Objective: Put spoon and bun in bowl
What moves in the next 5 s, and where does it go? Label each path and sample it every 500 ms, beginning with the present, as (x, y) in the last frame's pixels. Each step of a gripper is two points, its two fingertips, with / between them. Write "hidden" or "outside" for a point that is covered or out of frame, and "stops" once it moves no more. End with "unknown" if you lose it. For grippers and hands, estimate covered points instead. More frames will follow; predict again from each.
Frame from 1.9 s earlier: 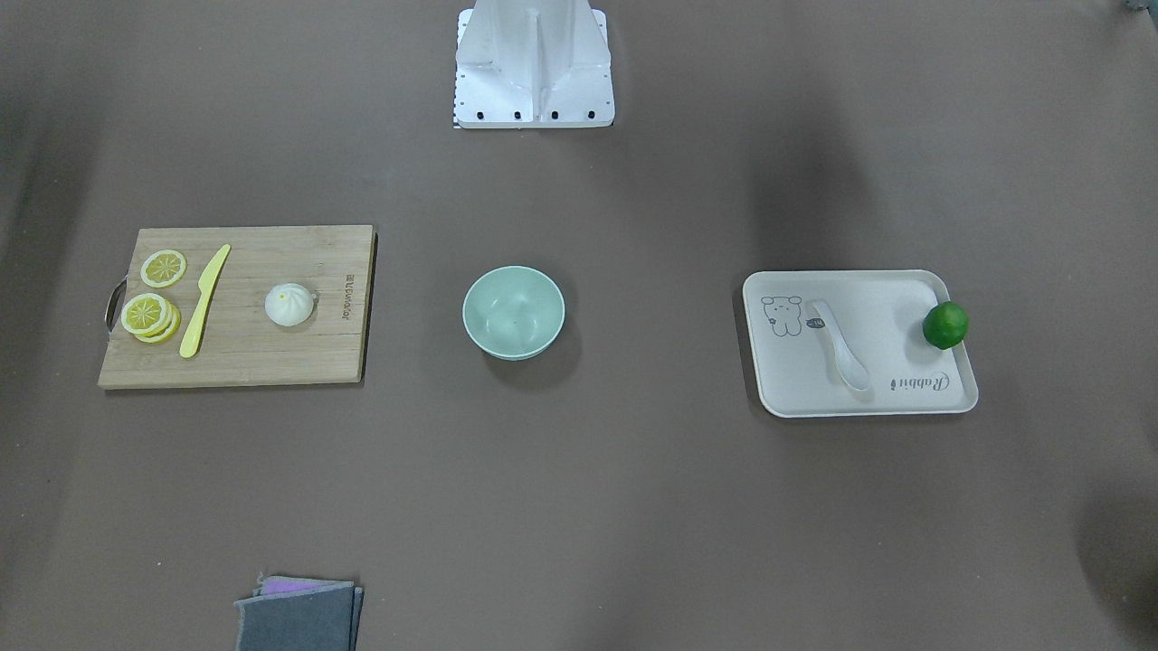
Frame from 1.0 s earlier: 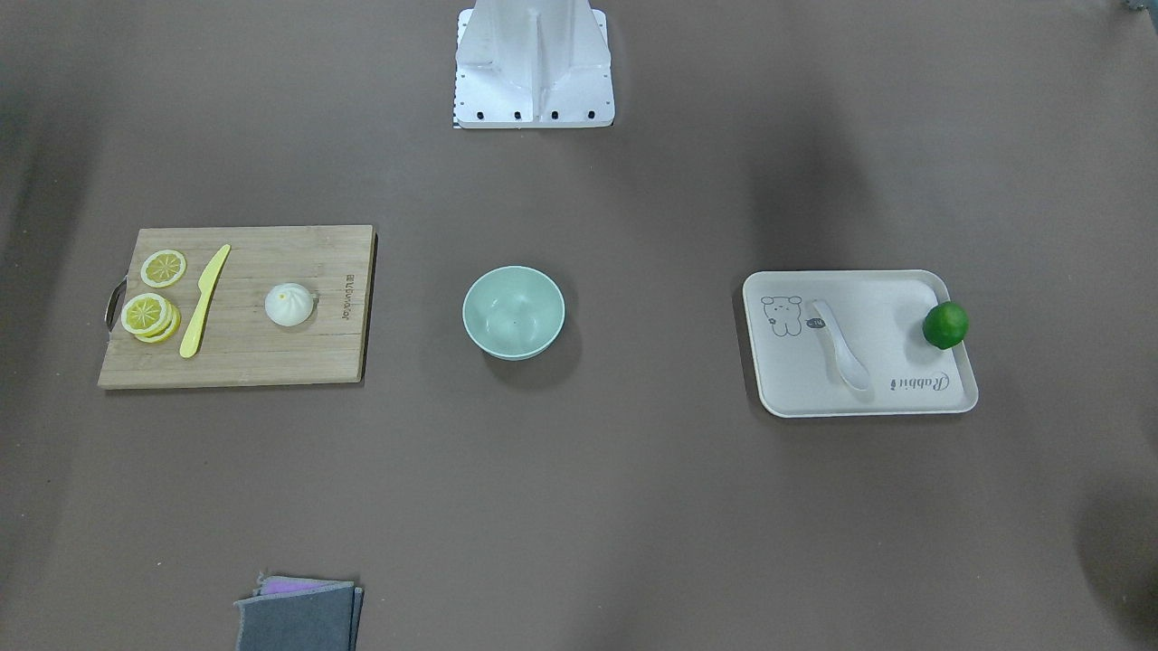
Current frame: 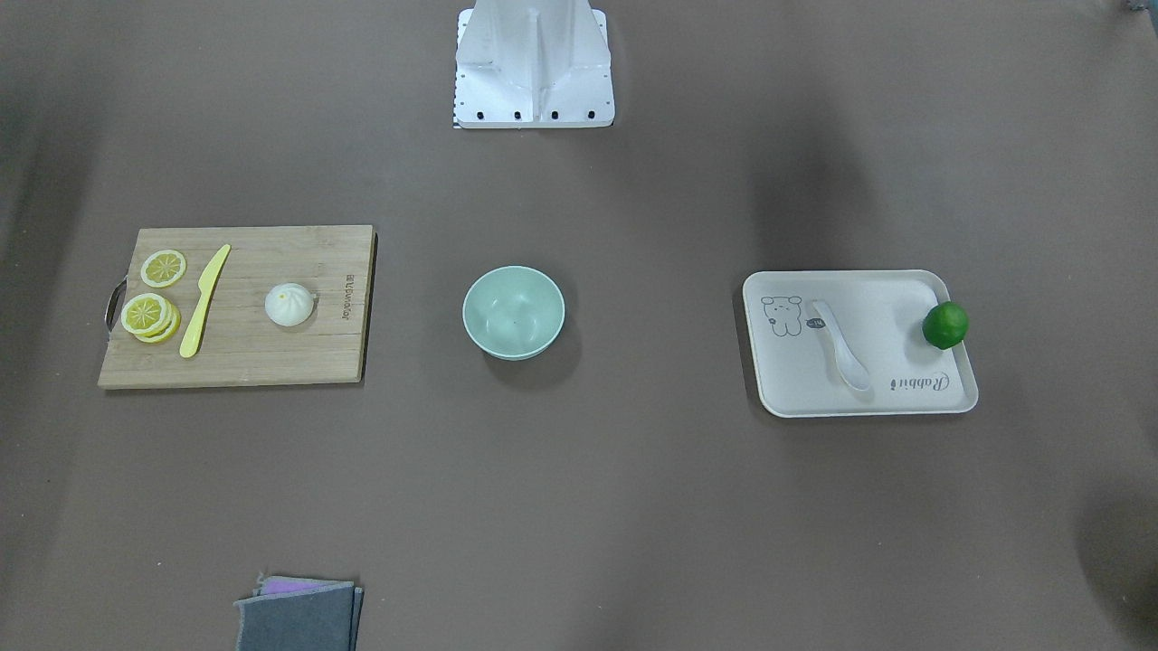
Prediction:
robot's left gripper: outside outside outside outside outside outside/(1139, 245) (1153, 283)/(1084, 283) (1087, 318)/(1014, 319) (980, 333)/(914, 346) (889, 335)/(830, 347) (868, 345)/(814, 355)

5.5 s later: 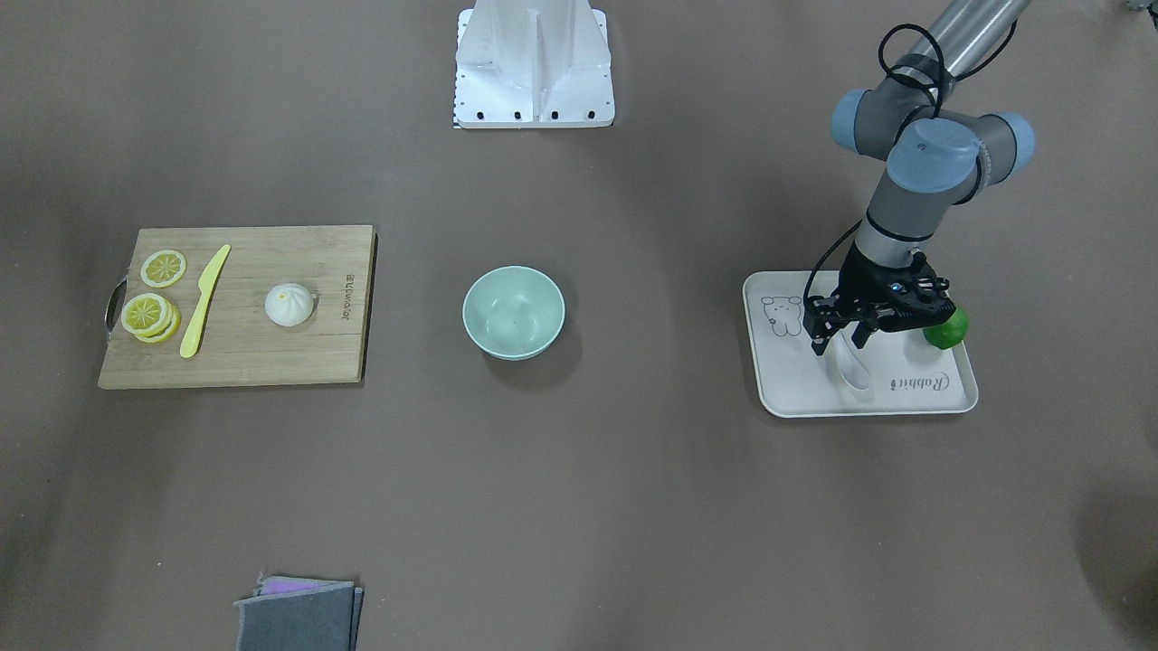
white ceramic spoon: (841, 351) (841, 351) (841, 351) (837, 350) (797, 340) (757, 330) (719, 320) (682, 310) (655, 302) (637, 296) (618, 290)
white steamed bun: (289, 304) (289, 304) (289, 304) (289, 304) (289, 304) (289, 304) (289, 304) (289, 304) (295, 306) (305, 311) (316, 316)
robot's left gripper: (856, 346)/(817, 352) (857, 342)/(823, 347) (855, 341)/(822, 347) (840, 344)/(828, 346) (824, 325)/(812, 326) (746, 314)/(734, 314) (683, 301)/(671, 301) (663, 295)/(650, 294) (661, 294)/(648, 293) (647, 294)/(635, 294) (592, 262)/(580, 261)
robot's right gripper: outside outside outside outside (9, 275)/outside (163, 305)/(87, 313) (291, 315)/(221, 321) (315, 315)/(250, 319) (319, 315)/(274, 316) (303, 323)/(287, 324) (329, 329)/(318, 330)

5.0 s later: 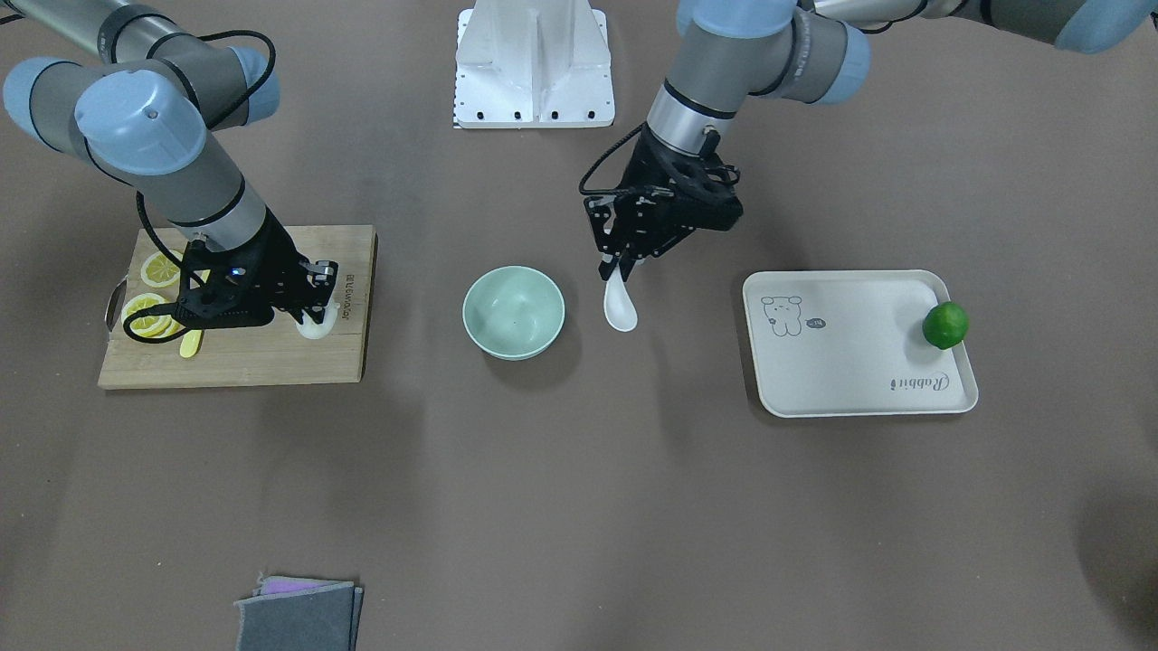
white ceramic spoon: (617, 289) (578, 289) (539, 289) (516, 291) stops
white steamed bun: (317, 316) (340, 314) (363, 311) (385, 307) (407, 300) (443, 293) (498, 288) (510, 310) (519, 333) stops
robot's left gripper: (587, 259)/(575, 258) (548, 262)/(535, 261) (520, 280)/(508, 279) (521, 286)/(508, 286) (534, 292)/(504, 290) (593, 293)/(525, 283) (734, 306)/(660, 290) (825, 306)/(747, 289) (869, 313)/(789, 298) (1090, 301)/(1002, 279) outside/(1110, 246)
robot's right gripper: (331, 330)/(320, 330) (355, 326)/(347, 327) (367, 323)/(359, 323) (391, 318)/(383, 318) (408, 314)/(400, 314) (446, 305)/(438, 306) (507, 304)/(499, 305) (534, 318)/(519, 321) (540, 314)/(481, 325) (326, 294)/(246, 319) (38, 311)/outside

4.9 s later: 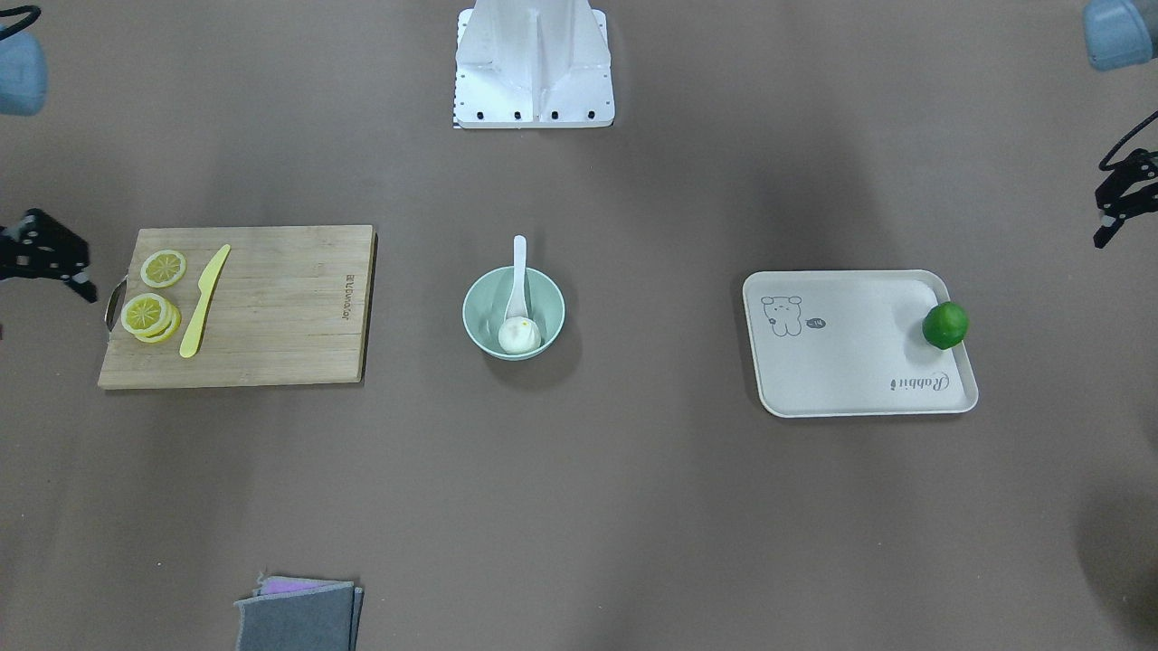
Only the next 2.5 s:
robot's left gripper: outside/(1100, 247) outside outside outside stops
robot's right gripper: (88, 300)/outside outside outside outside stops

